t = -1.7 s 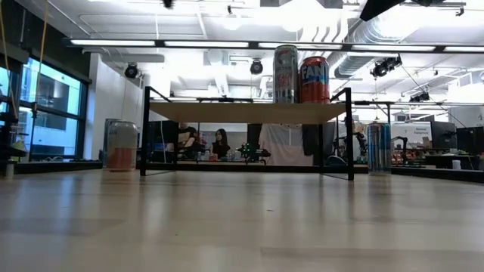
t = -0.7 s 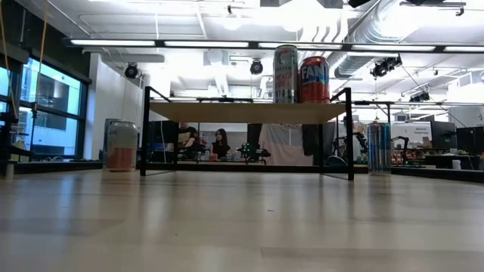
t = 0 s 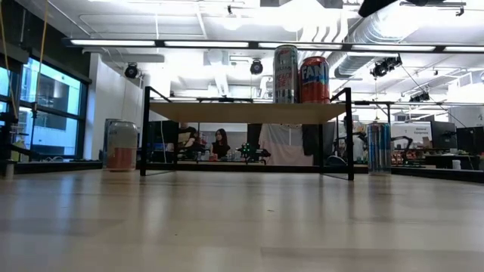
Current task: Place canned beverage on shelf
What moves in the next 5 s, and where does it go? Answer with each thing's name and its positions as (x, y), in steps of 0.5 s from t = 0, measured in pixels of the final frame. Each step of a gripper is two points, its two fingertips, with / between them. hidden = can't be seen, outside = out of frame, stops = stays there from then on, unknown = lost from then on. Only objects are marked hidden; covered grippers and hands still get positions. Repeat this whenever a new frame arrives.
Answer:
robot's left gripper: outside outside outside outside outside outside outside outside outside outside (23, 3)/outside
robot's right gripper: (362, 16)/(362, 16) (361, 18)/(361, 18) (361, 18)/(361, 18) (361, 18)/(361, 18) (361, 18)/(361, 18) (360, 18)/(360, 18) (361, 18)/(361, 18) (361, 18)/(361, 18) (360, 18)/(360, 18) (360, 18)/(360, 18) (348, 6)/(348, 6)

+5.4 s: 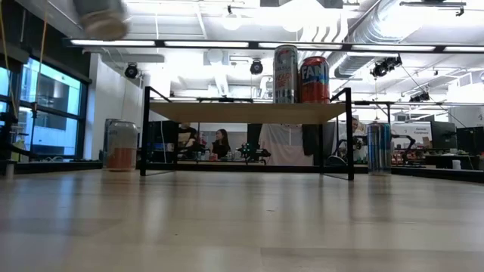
tall white peach tea can: (98, 8) (174, 0) (196, 2) (221, 0) (241, 1) (272, 4) (323, 16) (288, 41) (286, 62) (285, 64) (284, 66)
robot's right gripper: outside outside outside outside outside (265, 16)/(269, 23) (294, 2)/(304, 25) (261, 36)/(282, 42) (273, 66)/(294, 71) (272, 73)/(294, 77) (266, 77)/(290, 81)

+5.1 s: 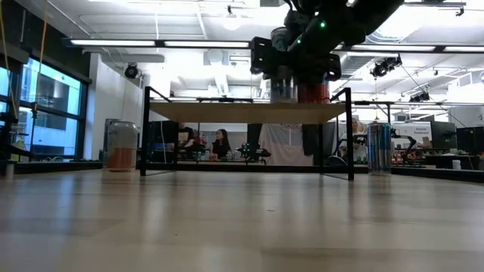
robot's right gripper: (264, 77)/(288, 82) (260, 80)/(285, 83) (259, 83)/(283, 86) (259, 83)/(282, 87) (253, 88)/(276, 90) (256, 89)/(279, 90) (258, 79)/(287, 82) (263, 71)/(291, 73) (268, 72)/(295, 75) (263, 60)/(286, 82) (259, 26)/(272, 72)

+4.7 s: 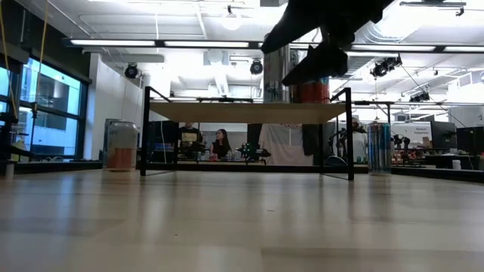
tall white peach tea can: (277, 69) (277, 69) (277, 69) (277, 69) (277, 69) (277, 69) (287, 70) (291, 70) stops
robot's left gripper: outside outside outside (229, 47)/(244, 25) (246, 73)/(249, 71) (253, 76)/(253, 76) (272, 74)/(272, 74) (286, 73)/(286, 73) (257, 21)/(257, 21) outside outside
robot's right gripper: (265, 54)/(283, 84) (249, 2)/(260, 54) outside outside/(351, 24) outside/(365, 23) outside/(365, 24) outside/(364, 24) outside/(364, 24) outside/(348, 10) outside outside

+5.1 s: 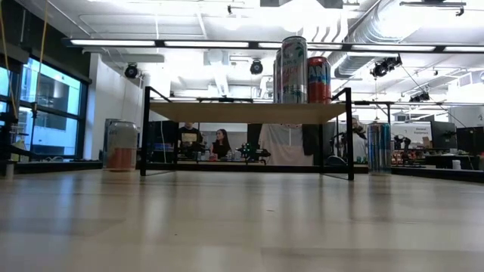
slim blue and silver can: hidden hidden hidden hidden hidden hidden hidden (318, 16) (281, 10) (219, 0) (224, 0)
robot's right gripper: outside outside outside outside outside outside outside outside outside/(322, 6) outside outside

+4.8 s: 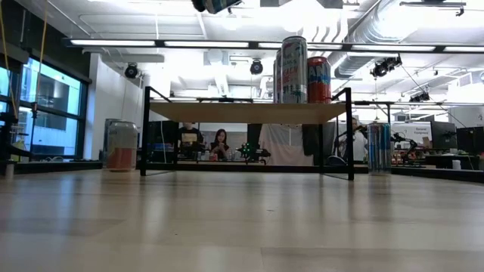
slim blue and silver can: (223, 0) (225, 0) (228, 2) (194, 3) hidden hidden hidden (208, 2) (215, 30) (223, 62) (226, 75)
robot's left gripper: (239, 2)/outside outside (236, 7)/outside (190, 11)/(190, 1) outside outside outside outside (234, 46)/(241, 38) (221, 76)/(229, 71) (223, 86)/(231, 83)
robot's right gripper: outside outside outside outside/(315, 2) outside/(353, 21) outside outside outside outside outside outside

